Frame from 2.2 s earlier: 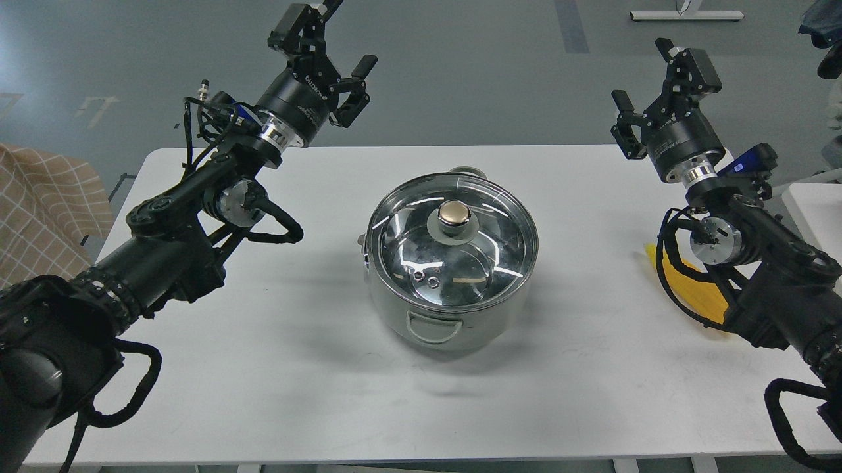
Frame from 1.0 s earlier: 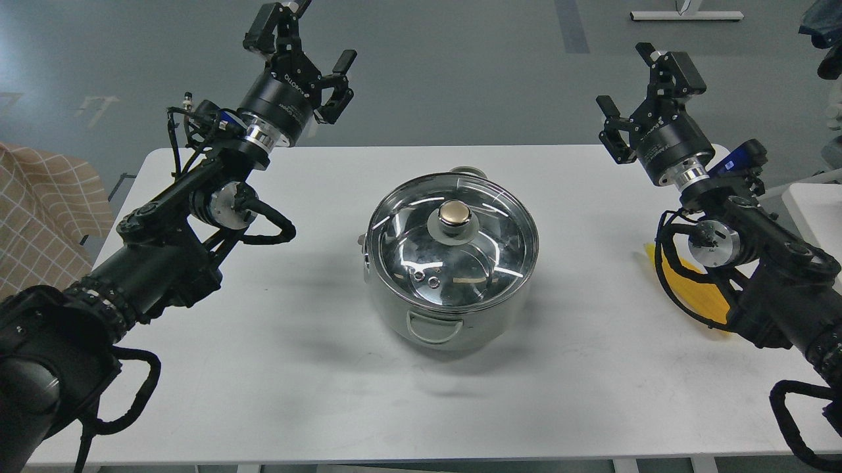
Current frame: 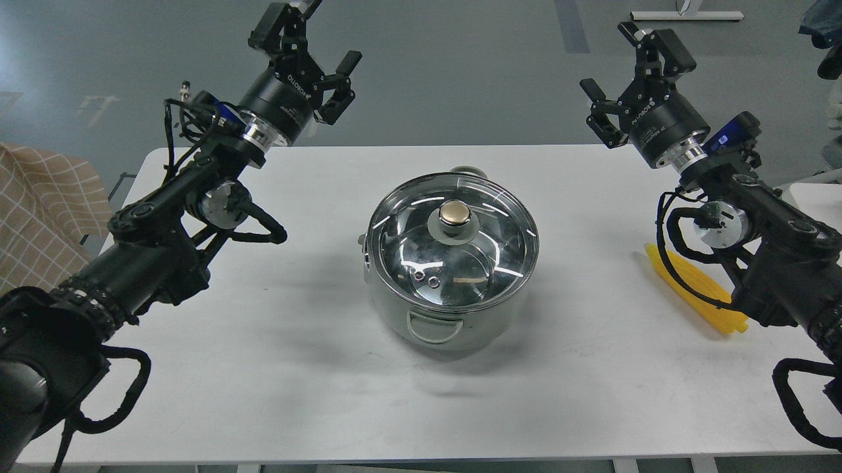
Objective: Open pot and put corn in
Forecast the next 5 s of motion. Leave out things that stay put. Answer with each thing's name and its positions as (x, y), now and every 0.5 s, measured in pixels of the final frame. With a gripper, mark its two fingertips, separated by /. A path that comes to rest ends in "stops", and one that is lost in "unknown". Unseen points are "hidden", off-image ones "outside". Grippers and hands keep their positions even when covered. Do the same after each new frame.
glass pot lid with brass knob: (453, 242) (453, 242) (453, 242) (453, 242) (458, 239) (395, 182) (272, 168) (218, 230) (227, 270) (229, 281) (221, 279)
robot's left gripper: outside/(354, 52) (485, 124)/(454, 101) (501, 214)/(472, 169) (486, 227)/(460, 190) (472, 218)/(470, 215) (464, 152)/(462, 149) (258, 143)/(256, 140) (217, 222)/(211, 218) (237, 251)/(225, 244) (244, 270)/(213, 254) (223, 250)/(180, 234)
robot's right gripper: (618, 31)/(583, 83) (629, 36)/(594, 88) (642, 41)/(606, 93) (646, 51)/(610, 102) (644, 54)/(608, 104) (643, 56)/(608, 107) (643, 63)/(607, 113) (641, 72)/(607, 121) (640, 77)/(606, 126) stops

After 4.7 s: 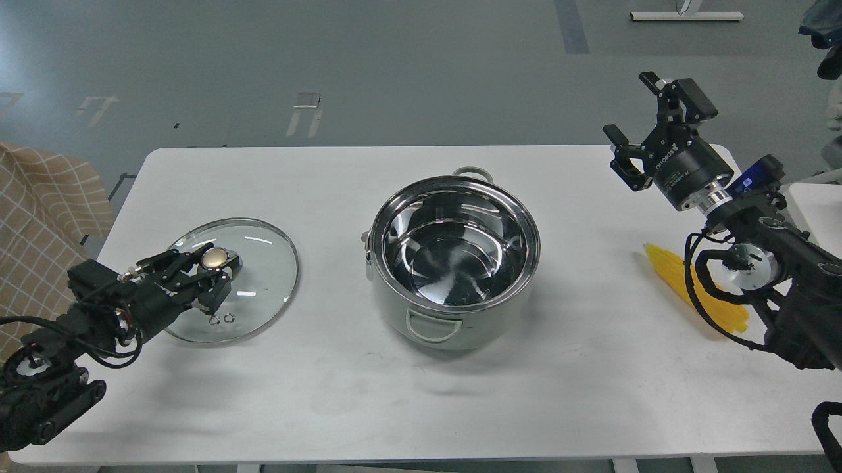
glass pot lid with brass knob: (225, 281) (216, 277) (208, 274) (214, 281) stops
yellow corn cob: (697, 289) (697, 289) (697, 289) (697, 289) (697, 289) (697, 289) (697, 289) (697, 289) (697, 289) (695, 283) (633, 134)
robot's left gripper: (242, 269)/(203, 250) (217, 254)/(174, 239) (215, 251)/(191, 243) (227, 269)/(201, 259) (230, 266)/(189, 252) (200, 114)/(158, 109) outside outside outside stops
robot's right gripper: (640, 80)/(606, 129) (639, 82)/(605, 131) (639, 82)/(606, 131) (638, 85)/(605, 133) (637, 87)/(604, 135) (649, 77)/(618, 127) (644, 148)/(679, 163) (695, 262)/(741, 249) (687, 295)/(717, 283) (697, 293)/(701, 292) (654, 150)/(659, 147)

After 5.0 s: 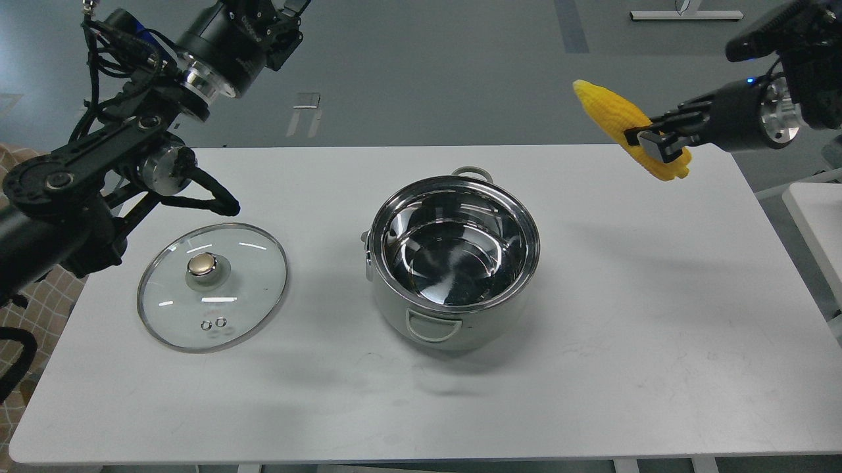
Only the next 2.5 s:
yellow corn cob: (631, 130) (486, 202) (470, 231) (458, 258) stops
robot's left gripper: outside outside outside outside outside/(346, 38) unknown
robot's right gripper: (649, 148)/(654, 145) (498, 211)/(503, 204) (469, 251)/(492, 220) (455, 186)/(491, 161) (540, 46)/(558, 84) unknown

